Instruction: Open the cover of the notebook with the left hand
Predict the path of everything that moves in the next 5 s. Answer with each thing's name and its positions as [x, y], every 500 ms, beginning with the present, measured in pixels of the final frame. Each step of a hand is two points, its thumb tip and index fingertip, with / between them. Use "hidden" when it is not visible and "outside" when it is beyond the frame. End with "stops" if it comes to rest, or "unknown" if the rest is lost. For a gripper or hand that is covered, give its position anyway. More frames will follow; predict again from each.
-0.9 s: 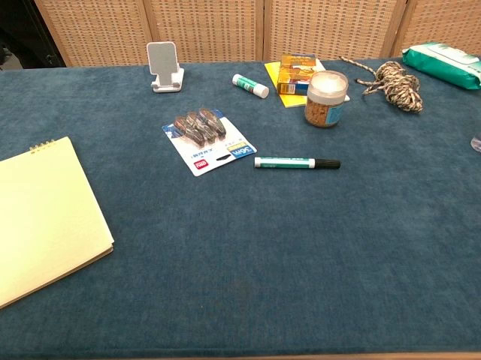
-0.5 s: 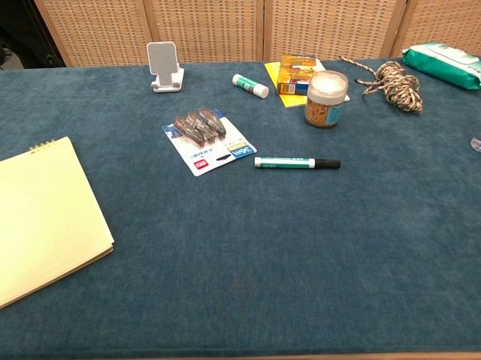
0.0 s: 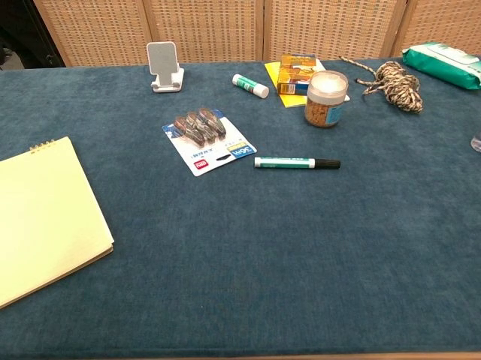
yellow spiral notebook: [42, 218] [42, 218] [42, 218] [42, 218] [42, 218] [42, 216] [44, 211] [45, 211] [50, 230] [56, 260] [57, 261]
left hand: outside outside [0, 229]/[0, 263] [2, 232]/[0, 264] [3, 229]/[0, 262] [2, 227]/[0, 259] [0, 225]/[0, 255] outside [21, 211]/[2, 239] [38, 223]/[9, 251] outside

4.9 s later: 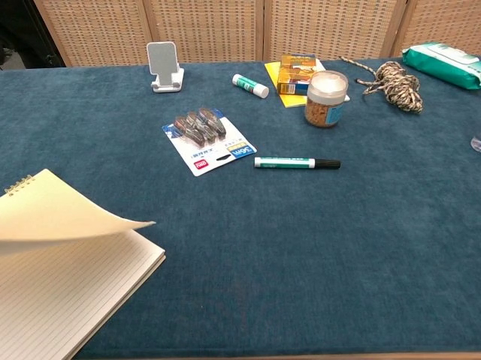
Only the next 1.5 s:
yellow spiral notebook: [57, 263] [55, 254] [53, 248] [53, 250]

